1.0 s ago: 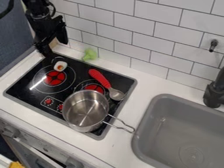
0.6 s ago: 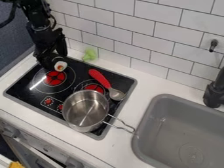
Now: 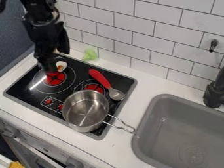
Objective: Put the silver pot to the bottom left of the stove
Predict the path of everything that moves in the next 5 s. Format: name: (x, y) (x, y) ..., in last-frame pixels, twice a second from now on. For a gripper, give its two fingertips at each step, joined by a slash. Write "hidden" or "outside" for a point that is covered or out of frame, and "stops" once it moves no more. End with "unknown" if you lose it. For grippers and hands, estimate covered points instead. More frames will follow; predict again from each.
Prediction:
silver pot: (88, 112) (88, 112) (88, 112) (88, 112) (91, 111) (91, 107) (83, 98) (56, 75) (32, 70) (31, 73) (30, 76)
black robot gripper: (52, 72)/(66, 53) (64, 102)/(79, 77) (71, 121)/(85, 96) (78, 140)/(91, 116) (81, 137)/(87, 125) (80, 129)/(83, 123) (71, 118)/(74, 113) (45, 95)/(48, 91) (24, 92)/(27, 87) (25, 95)/(28, 90) (26, 99)/(29, 93)

